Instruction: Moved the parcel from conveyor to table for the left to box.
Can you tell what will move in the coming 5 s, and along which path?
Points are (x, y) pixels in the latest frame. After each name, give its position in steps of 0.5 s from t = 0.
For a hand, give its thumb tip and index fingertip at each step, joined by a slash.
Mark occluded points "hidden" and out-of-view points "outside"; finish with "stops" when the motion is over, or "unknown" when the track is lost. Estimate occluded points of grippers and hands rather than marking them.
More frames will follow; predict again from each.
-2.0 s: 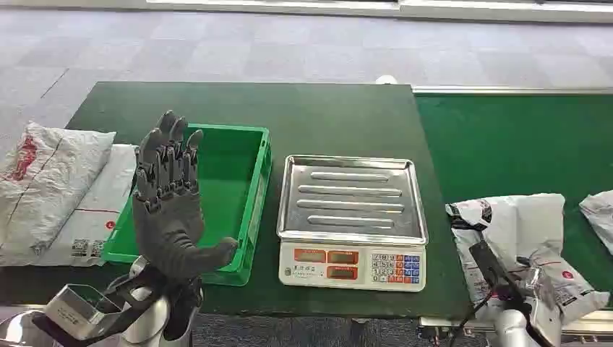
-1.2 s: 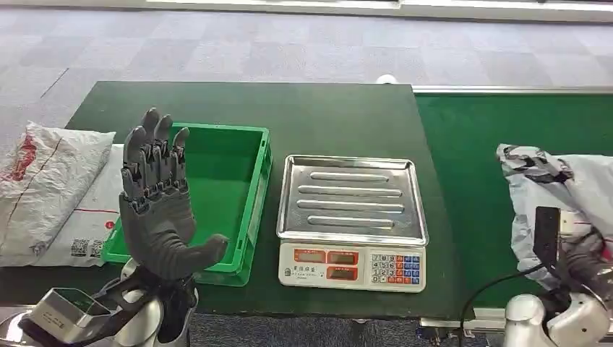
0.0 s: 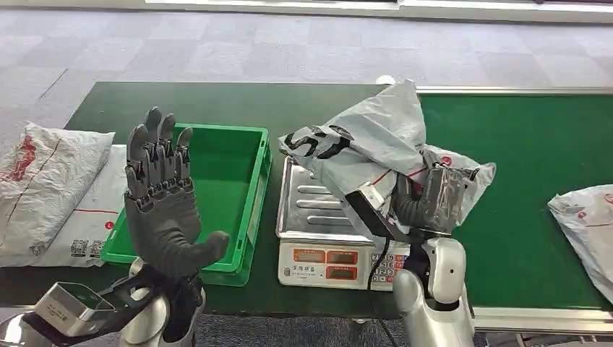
white mailer with black lettering: (385, 168) (372, 197) (364, 206) (364, 206) (364, 206) (364, 206) (364, 206) (359, 207) (344, 191) (328, 125) (216, 102)
large white mailer with red horse print: (611, 235) (607, 235) (601, 235) (595, 235) (588, 235) (581, 235) (574, 235) (567, 235) (560, 235) (554, 235) (547, 236)
left robot hand: (222, 238)/(141, 129) (222, 237)/(141, 128) (223, 236)/(144, 130) (246, 233)/(182, 134) (304, 229)/(281, 143) (363, 224)/(380, 152) (383, 256)/(423, 200) (382, 246)/(402, 221) (361, 218)/(367, 206) (345, 132)/(345, 117) (261, 94)/(262, 79)
right robot hand: (402, 178)/(424, 169) (376, 194)/(410, 149) (372, 205)/(397, 148) (410, 221)/(431, 162) (459, 242)/(514, 213) (508, 262)/(596, 263) (503, 233)/(612, 248) (494, 220)/(612, 236) (498, 221)/(612, 237) (515, 226)/(612, 249) (532, 229)/(612, 264)

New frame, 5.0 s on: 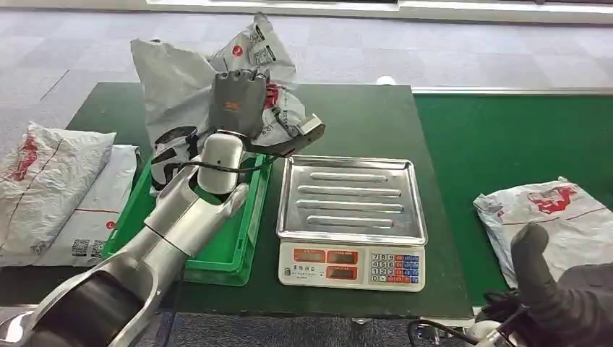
white mailer with black lettering: (216, 102) (190, 144) (186, 150) (188, 165) (196, 175) stops
large white mailer with red horse print: (547, 236) (540, 236) (533, 236) (528, 237) (523, 239) (521, 242) (518, 246) (538, 231) (546, 200) (452, 156) (396, 163)
small narrow white mailer: hidden (612, 231) (612, 231) (612, 231) (612, 231) (612, 231) (612, 230) (612, 230) (612, 230) (604, 230) (597, 230)
left robot hand: (261, 94)/(262, 79) (228, 123)/(229, 110) (220, 129)/(221, 117) (192, 144)/(161, 72) (150, 155)/(68, 66) (154, 169)/(62, 70) (158, 182)/(56, 73) (163, 185)/(55, 77) (168, 180)/(59, 78) (172, 175)/(64, 72) (179, 174)/(77, 73)
right robot hand: (532, 229)/(612, 264) (534, 229)/(612, 264) (534, 229)/(612, 264) (518, 201)/(612, 235) (540, 241)/(612, 251) (539, 258)/(589, 260) (537, 276)/(565, 268) (555, 259)/(576, 253) (565, 220)/(589, 220) (491, 190)/(516, 181) (441, 186)/(480, 159)

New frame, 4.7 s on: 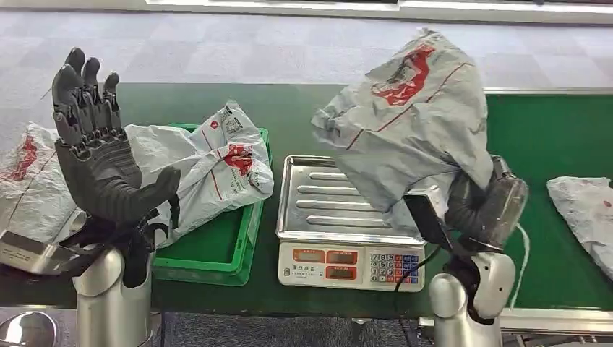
large white mailer with red horse print: (414, 139) (384, 180) (367, 207) (369, 214) (370, 218) (370, 218) (370, 218) (371, 220) (373, 226) (375, 234) (373, 233)
small narrow white mailer: (601, 230) (594, 230) (587, 230) (580, 230) (574, 230) (566, 230) (559, 231) (552, 231) (544, 231) (537, 231) (530, 231)
left robot hand: (173, 173)/(66, 70) (182, 174)/(85, 74) (190, 176)/(100, 77) (197, 176)/(111, 77) (236, 172)/(175, 78) (311, 176)/(300, 94) (358, 218)/(379, 155) (373, 264)/(398, 226) (368, 247)/(383, 226) (363, 179)/(371, 172) (359, 208)/(372, 193)
right robot hand: (462, 178)/(487, 165) (427, 191)/(475, 156) (432, 200)/(489, 151) (497, 204)/(541, 153) (557, 249)/(589, 215) (589, 313)/(612, 303) (585, 310)/(612, 286) (579, 308)/(612, 268) (581, 307)/(612, 268) (589, 309)/(612, 270) (576, 297)/(612, 264)

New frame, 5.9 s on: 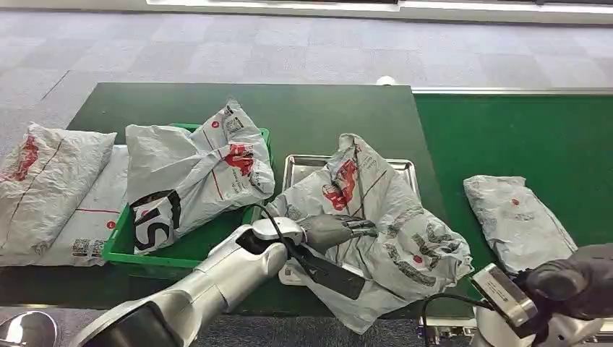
white mailer with black lettering: (196, 175) (196, 175) (196, 175) (196, 175) (198, 177) (200, 179) (205, 186) (208, 190) stops
large white mailer with red horse print: (369, 231) (370, 235) (326, 181) (271, 113) (215, 106) (157, 140) (150, 162) (158, 170) (154, 175) (150, 179) (149, 181)
small narrow white mailer: (516, 232) (510, 233) (504, 234) (498, 235) (493, 235) (488, 235) (484, 235) stops
left robot hand: (352, 261)/(375, 232) (354, 250)/(367, 233) (320, 195)/(326, 180) (276, 130)/(276, 114) (227, 118)/(223, 102) (175, 142)/(167, 126) (173, 166)/(165, 151) (162, 185)/(140, 154) (122, 200)/(76, 143) (83, 215)/(13, 132) (85, 215)/(0, 117)
right robot hand: (554, 276)/(612, 254) (534, 222)/(612, 250) (552, 210)/(612, 258) (581, 209)/(612, 269) (594, 207)/(612, 272) (597, 204)/(612, 269) (579, 193)/(612, 254) (552, 190)/(599, 235) (529, 195)/(577, 220) (506, 200)/(554, 204) (489, 212)/(530, 211)

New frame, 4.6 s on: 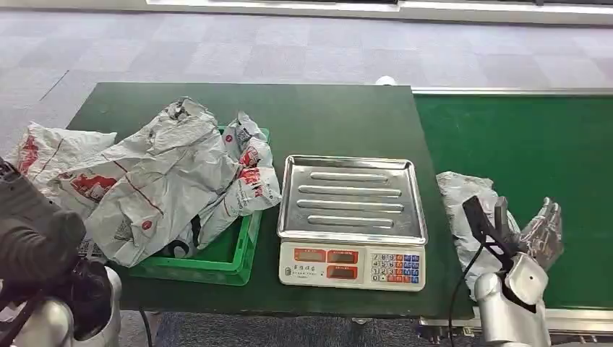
small narrow white mailer: (484, 235) (479, 234) (474, 233) (469, 232) (477, 240) (519, 180) (492, 148) (376, 147) (345, 172) (341, 186) (342, 188)
left robot hand: (75, 218)/(0, 129) (87, 214)/(0, 113) (100, 211)/(0, 97) (113, 207)/(0, 81) (114, 212)/(0, 96) (102, 220)/(0, 110) (109, 220)/(0, 99) (118, 217)/(0, 96) (130, 212)/(0, 93) (135, 209)/(0, 95) (226, 175)/(163, 84)
right robot hand: (502, 201)/(550, 201) (486, 214)/(525, 213) (471, 228)/(499, 226) (455, 241)/(474, 238) (458, 244)/(480, 240) (525, 192)/(550, 196) (507, 169)/(532, 172) (393, 149)/(410, 146) (352, 162)/(368, 151) (352, 163)/(379, 127) (472, 237)/(514, 191)

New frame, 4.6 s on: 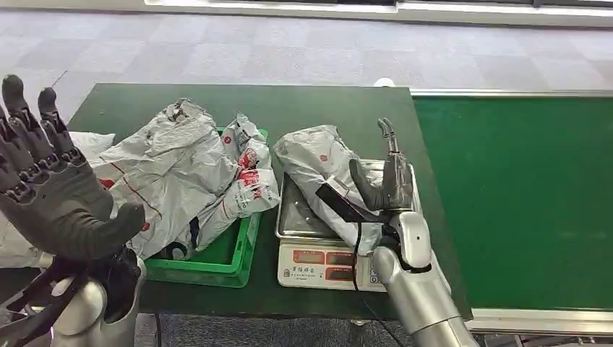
small narrow white mailer: (341, 188) (342, 188) (343, 188) (343, 188) (343, 189) (343, 189) (340, 188) (336, 187) (333, 187) (282, 110) (233, 55)
left robot hand: (136, 209)/(0, 96) (249, 167)/(204, 81) (312, 174)/(328, 116) (325, 198)/(356, 152) (326, 207)/(356, 163) (328, 214)/(356, 172) (330, 216)/(353, 182) (333, 215)/(348, 194) (333, 214)/(345, 200) (267, 145)/(267, 124) (206, 97)/(195, 68)
right robot hand: (353, 163)/(383, 121) (501, 255)/(547, 209) (563, 253)/(612, 250) (565, 224)/(612, 252) (565, 222)/(612, 251) (564, 221)/(612, 251) (566, 220)/(612, 251) (569, 220)/(612, 251) (572, 220)/(612, 251) (588, 225)/(612, 264) (608, 233)/(612, 280)

